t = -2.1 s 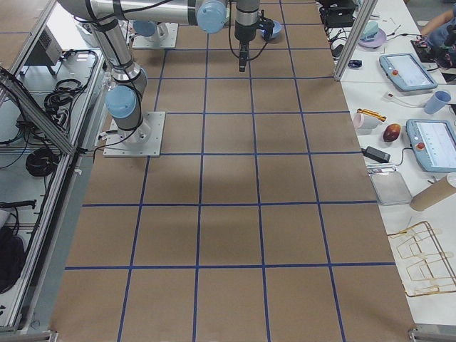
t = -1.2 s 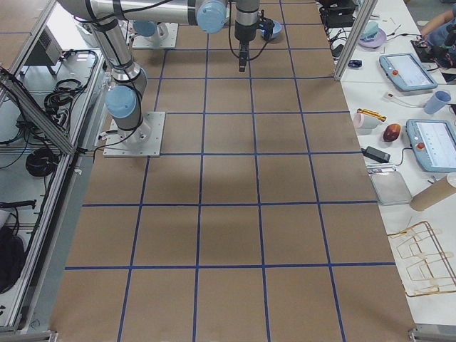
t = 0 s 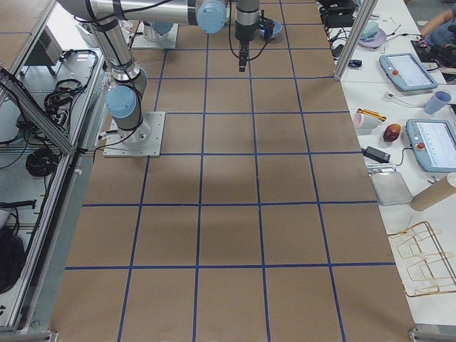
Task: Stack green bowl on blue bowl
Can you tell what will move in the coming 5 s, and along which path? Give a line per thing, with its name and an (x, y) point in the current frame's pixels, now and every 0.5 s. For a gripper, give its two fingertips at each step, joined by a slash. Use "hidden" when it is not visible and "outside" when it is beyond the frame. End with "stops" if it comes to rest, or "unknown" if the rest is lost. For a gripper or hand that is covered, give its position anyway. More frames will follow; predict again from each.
robot's left gripper: outside outside (223, 1)/(223, 6) (224, 7)/(224, 12) (224, 10)/(224, 14) stops

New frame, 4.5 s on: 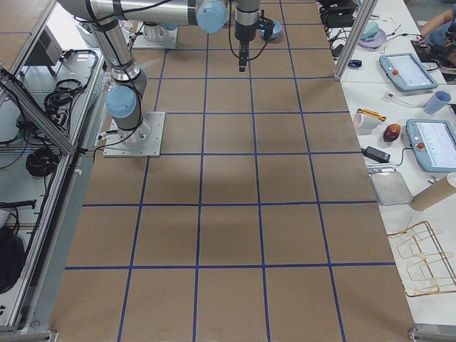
green bowl: hidden hidden hidden hidden hidden hidden (269, 7) (271, 11) (272, 15) (273, 17) (272, 19)
robot's left gripper: (224, 15)/(224, 15) (224, 14)/(224, 14) (224, 12)/(224, 13) (231, 5)/(231, 5) outside (257, 1)/(258, 1) (268, 10)/(268, 10) (271, 14)/(271, 14) (271, 17)/(271, 17) stops

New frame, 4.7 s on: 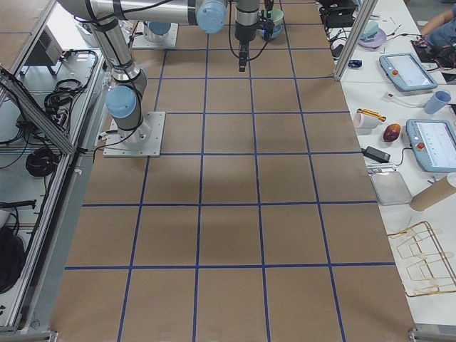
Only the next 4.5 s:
robot's left gripper: (271, 18)/(271, 18) (271, 18)/(272, 19) (271, 15)/(273, 16) (274, 3)/(276, 8) outside outside outside stops

